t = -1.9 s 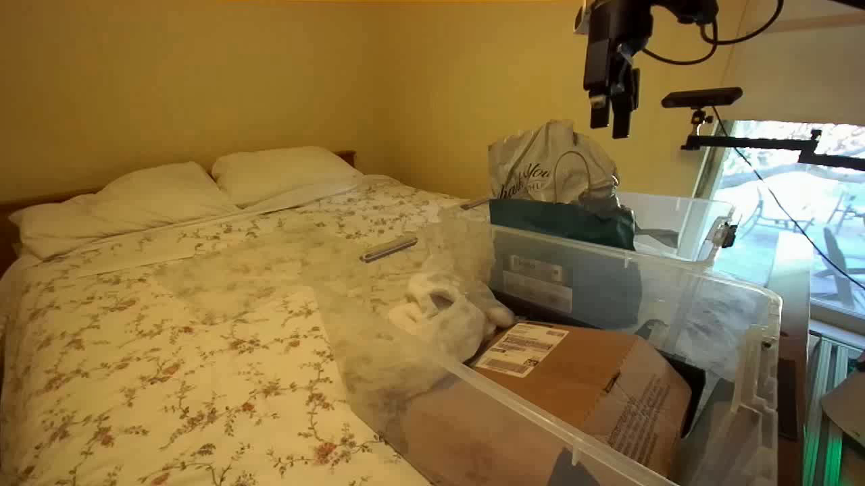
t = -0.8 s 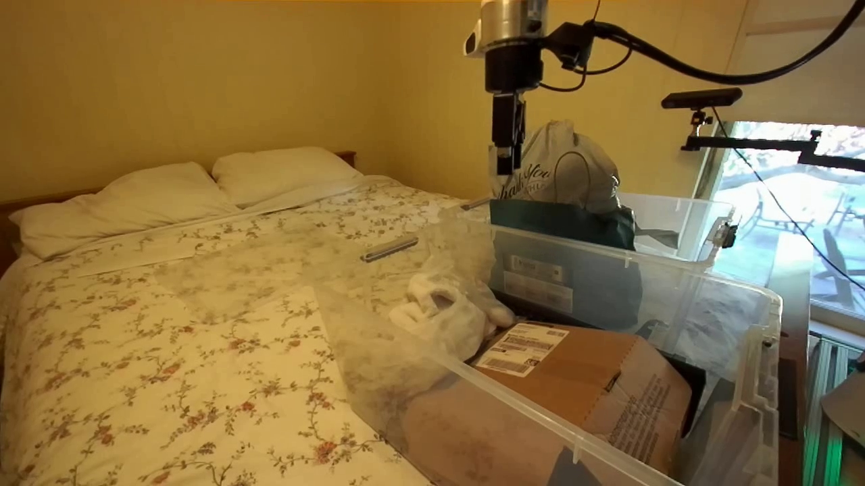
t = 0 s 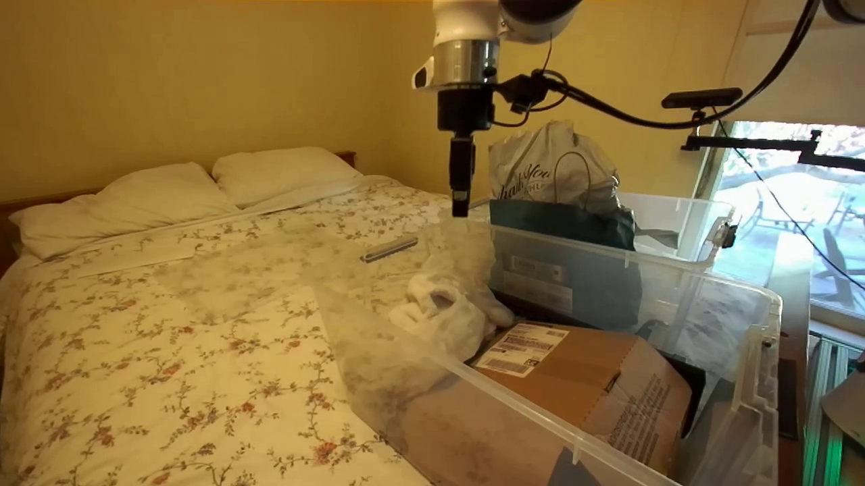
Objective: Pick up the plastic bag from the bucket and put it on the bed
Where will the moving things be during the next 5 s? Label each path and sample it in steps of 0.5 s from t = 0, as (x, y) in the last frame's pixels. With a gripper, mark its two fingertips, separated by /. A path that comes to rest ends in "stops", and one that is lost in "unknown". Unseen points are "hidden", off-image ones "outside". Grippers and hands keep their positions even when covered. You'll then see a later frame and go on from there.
gripper: (464, 203)/(460, 215) (442, 217)/(437, 233) (402, 246)/(393, 264) (389, 290)/(376, 311) (389, 303)/(377, 325) (383, 338)/(373, 355) (366, 351)/(361, 361) (359, 345)/(359, 345) (382, 292)/(382, 292) (417, 293)/(417, 293) (389, 276)/(388, 276)

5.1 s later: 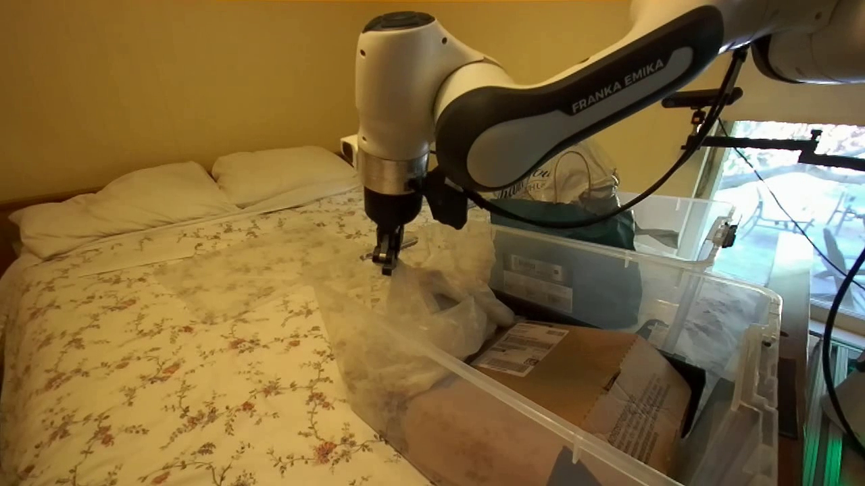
white plastic bag: (428, 337) (428, 335) (427, 335) (427, 335) (427, 335) (427, 335) (427, 335) (428, 337) (428, 337) (427, 337) (420, 317)
gripper: (389, 271)/(389, 271) (414, 258)/(414, 259) (379, 263)/(379, 263) (387, 266)/(387, 267) (401, 263)/(401, 268) (391, 255)/(380, 276) (408, 262)/(387, 294) (409, 278)/(389, 309) (412, 290)/(402, 305) (400, 292)/(399, 292) (370, 256)/(370, 257)

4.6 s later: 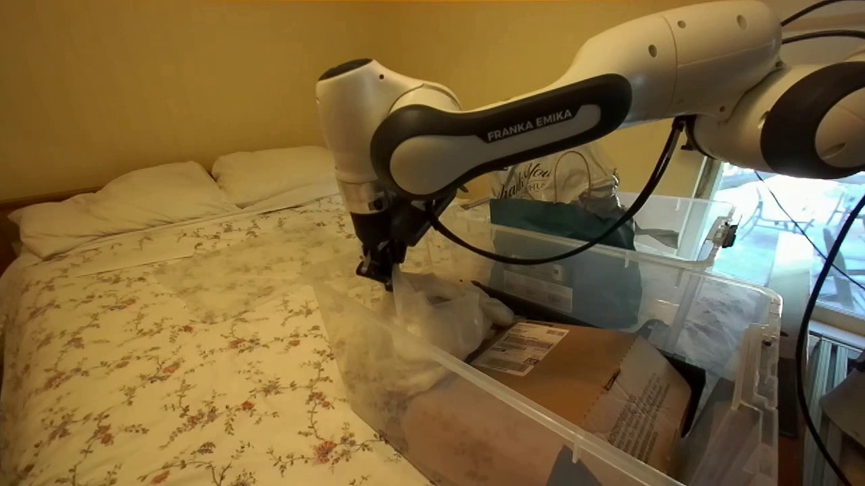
white plastic bag: (427, 337) (418, 312) (409, 287) (402, 266) (406, 262) (393, 223) (376, 179) (360, 136) (349, 107) (340, 87) (336, 92)
gripper: (394, 288)/(394, 289) (366, 246)/(365, 246) (352, 168)/(351, 169) (361, 71)/(360, 71) (364, 75)/(363, 75) outside outside outside outside outside outside

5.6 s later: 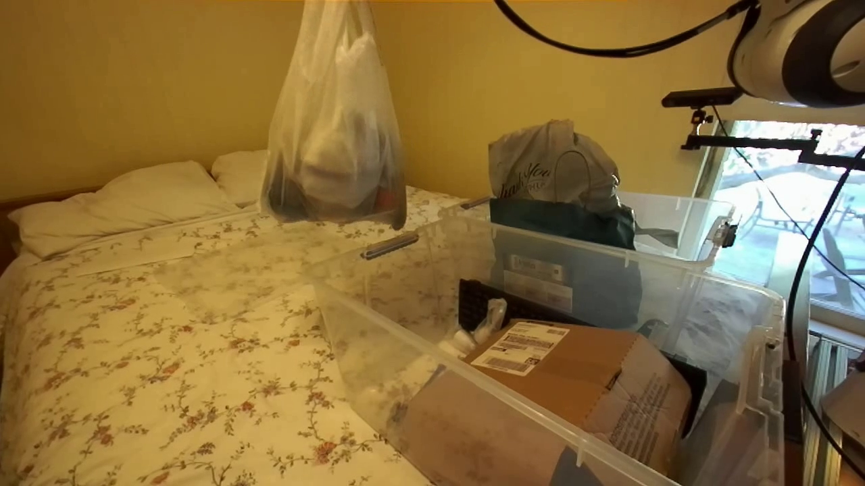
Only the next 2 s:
white plastic bag: (334, 122) (363, 180) (387, 238) (396, 265) (395, 271)
gripper: outside (355, 51)/(355, 51) (383, 128)/(383, 128) (407, 168)/(407, 168) (412, 183)/(410, 184)

